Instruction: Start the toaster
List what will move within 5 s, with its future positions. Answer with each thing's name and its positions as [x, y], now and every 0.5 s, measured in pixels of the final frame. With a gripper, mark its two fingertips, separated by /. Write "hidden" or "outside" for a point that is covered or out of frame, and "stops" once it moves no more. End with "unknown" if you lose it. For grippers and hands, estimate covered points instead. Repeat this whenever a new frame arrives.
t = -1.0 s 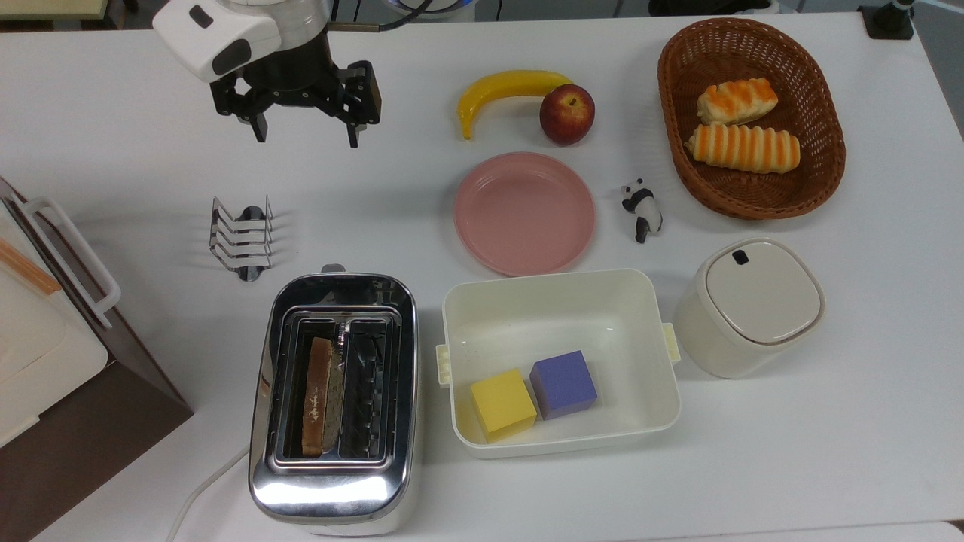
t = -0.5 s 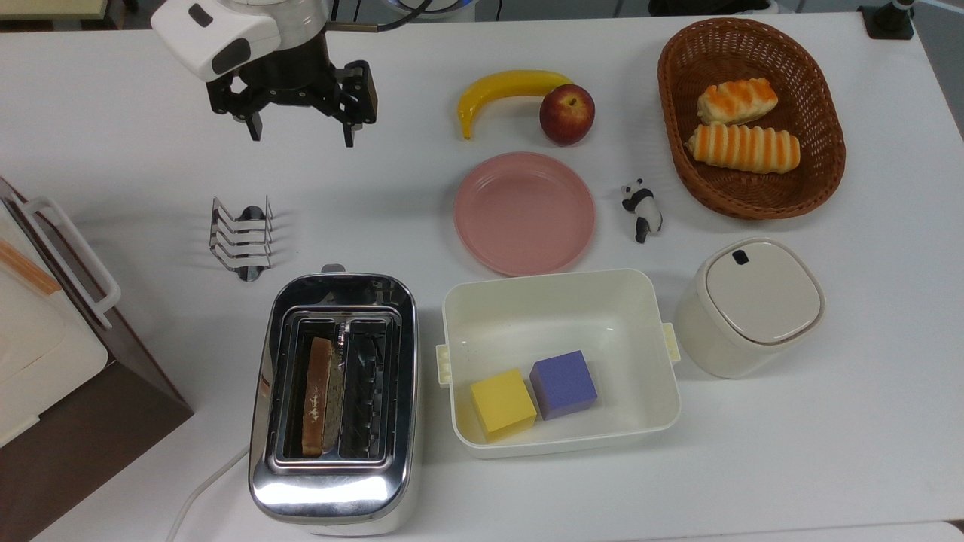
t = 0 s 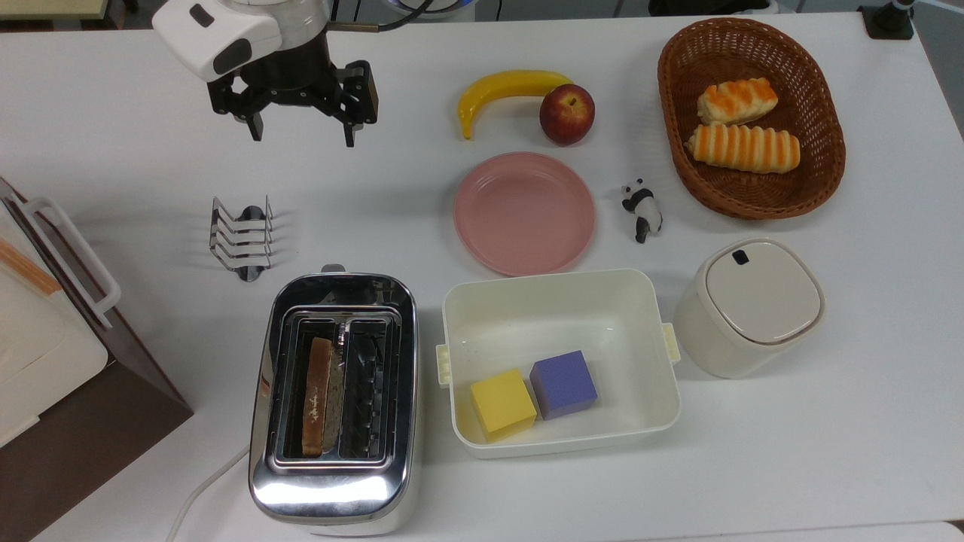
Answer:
gripper: [263, 136]/[347, 141] [288, 144]/[325, 147] [310, 150]/[311, 150] [313, 186]/[314, 186] [309, 209]/[310, 209] [313, 244]/[313, 244] [321, 264]/[322, 264] [325, 270]/[325, 270] [331, 273]/[332, 273] [334, 286]/[335, 286] [338, 294]/[339, 294]

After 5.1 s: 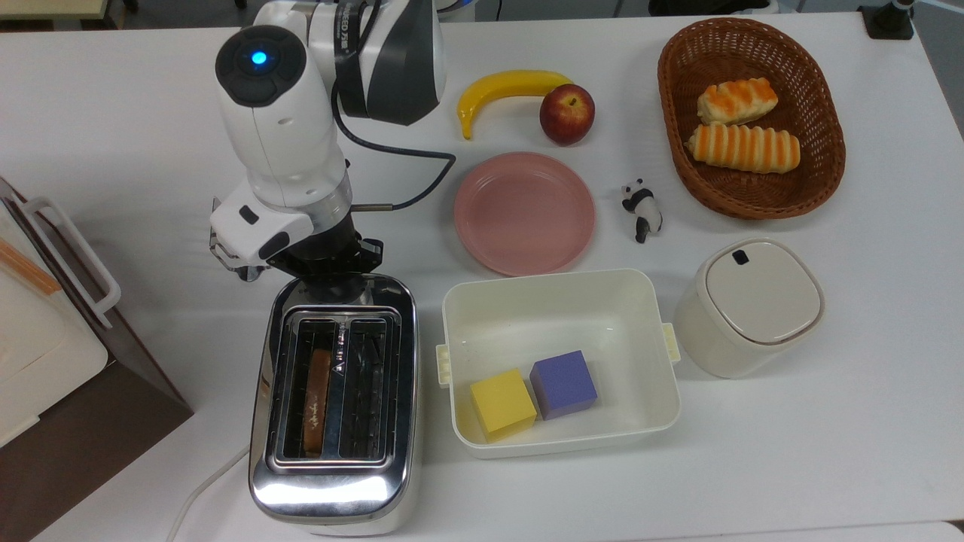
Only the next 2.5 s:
gripper: [339, 296]/[340, 296] [340, 297]/[340, 297] [338, 298]/[339, 298] [322, 279]/[323, 279] [319, 208]/[320, 208] [293, 180]/[323, 179]

